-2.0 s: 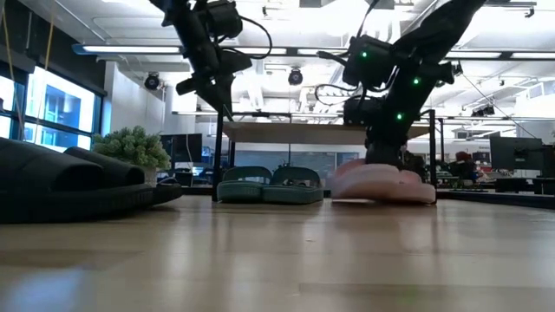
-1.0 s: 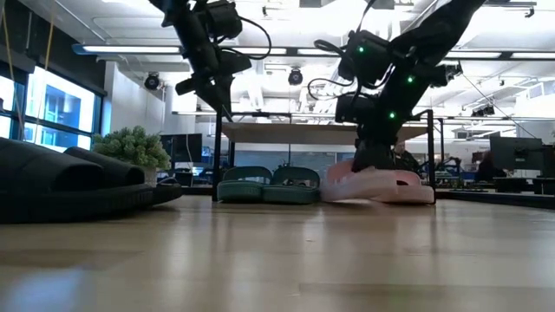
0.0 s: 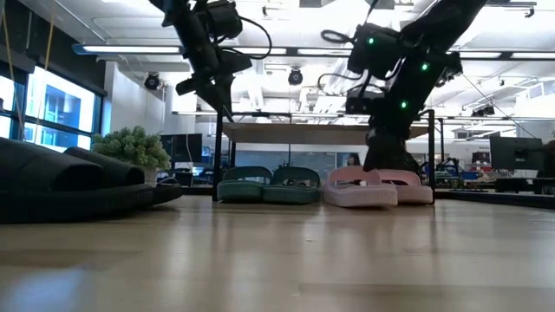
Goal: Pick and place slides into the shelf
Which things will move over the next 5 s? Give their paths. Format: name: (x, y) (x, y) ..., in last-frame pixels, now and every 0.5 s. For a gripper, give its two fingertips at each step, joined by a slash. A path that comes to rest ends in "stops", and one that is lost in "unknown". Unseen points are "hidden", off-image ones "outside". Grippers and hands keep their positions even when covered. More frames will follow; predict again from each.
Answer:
robot's right gripper: (365, 171)/(367, 165) (378, 163)/(380, 160) (381, 171)/(381, 171) (371, 209)/(371, 209) (365, 206)/(365, 206) (363, 206)/(363, 206) (368, 152)/(368, 152) (401, 80)/(401, 80) (425, 81)/(425, 81) (425, 117)/(425, 117) (418, 132)/(418, 132)

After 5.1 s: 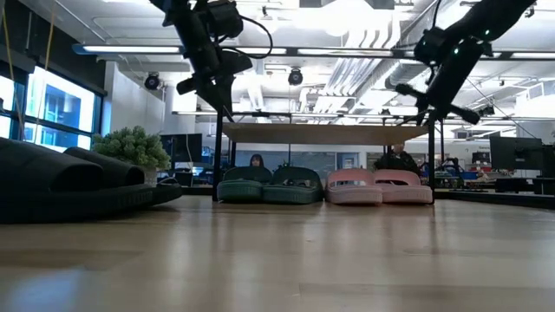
robot's right gripper: (417, 134)/(417, 134) (418, 142)/(418, 142) (413, 122)/(413, 122) (448, 101)/(448, 101) (459, 142)/(459, 142) (446, 146)/(446, 146) (431, 131)/(431, 131) (420, 128)/(420, 128) (398, 85)/(398, 85) (384, 88)/(384, 88) (382, 162)/(382, 162)

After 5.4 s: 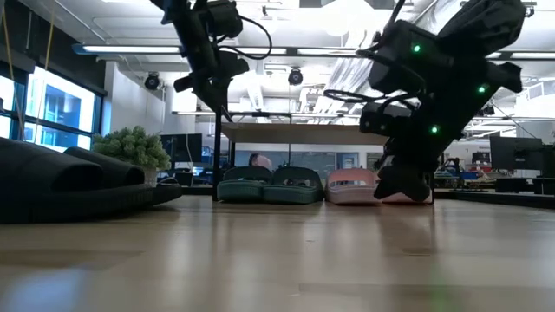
robot's right gripper: (376, 195)/(376, 195) (370, 198)/(370, 198) (365, 193)/(365, 193) (305, 189)/(305, 189) (268, 189)/(268, 189) (282, 195)/(282, 195) (303, 200)/(303, 200) (310, 198)/(310, 198) (258, 165)/(258, 165) (236, 168)/(236, 168) (235, 176)/(235, 176)

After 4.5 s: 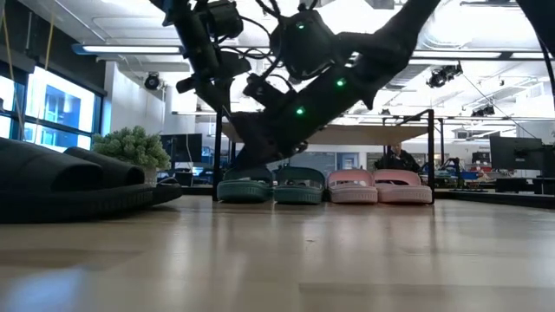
robot's left gripper: (225, 116)/(229, 116) (225, 116)/(229, 116) (225, 116)/(229, 116) (225, 116)/(229, 116) (225, 116)/(229, 116) (227, 116)/(231, 115) (229, 114)/(233, 113) (226, 59)/(229, 56) (189, 99)/(191, 96) (178, 151)/(182, 151) (204, 173)/(209, 174)
robot's right gripper: (236, 168)/(236, 168) (235, 176)/(235, 176) (250, 184)/(250, 184) (260, 190)/(260, 190) (231, 172)/(231, 172) (225, 168)/(225, 168) (229, 176)/(229, 176) (227, 178)/(227, 178) (319, 125)/(319, 125) (401, 135)/(401, 135) (425, 148)/(425, 148)

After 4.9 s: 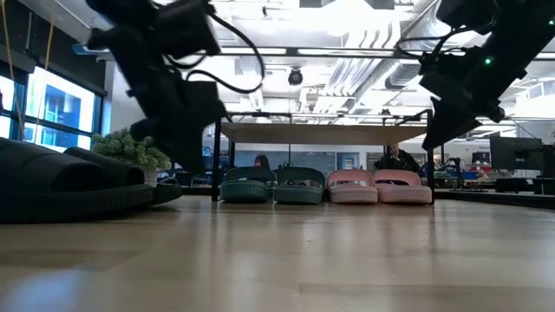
robot's left gripper: (197, 172)/(201, 172) (212, 179)/(216, 181) (218, 191)/(223, 192) (231, 186)/(236, 187) (210, 189)/(213, 190) (220, 200)/(222, 200) (230, 199)/(231, 199) (227, 200)/(229, 200) (225, 176)/(228, 176) (196, 86)/(197, 82) (138, 79)/(142, 76)

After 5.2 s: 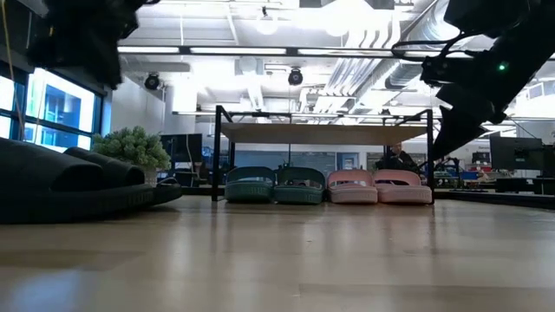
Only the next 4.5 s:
black slide sandal: (111, 180) (111, 180) (111, 180) (111, 180) (111, 180) (144, 182) (149, 183) stops
robot's left gripper: (125, 84)/(128, 81) (105, 102)/(108, 98) (74, 126)/(86, 115) (69, 150)/(100, 129) (85, 160)/(110, 145) (120, 151)/(130, 144) (132, 143)/(133, 143) (130, 106)/(130, 106) (120, 158)/(119, 158) (145, 143)/(130, 153)

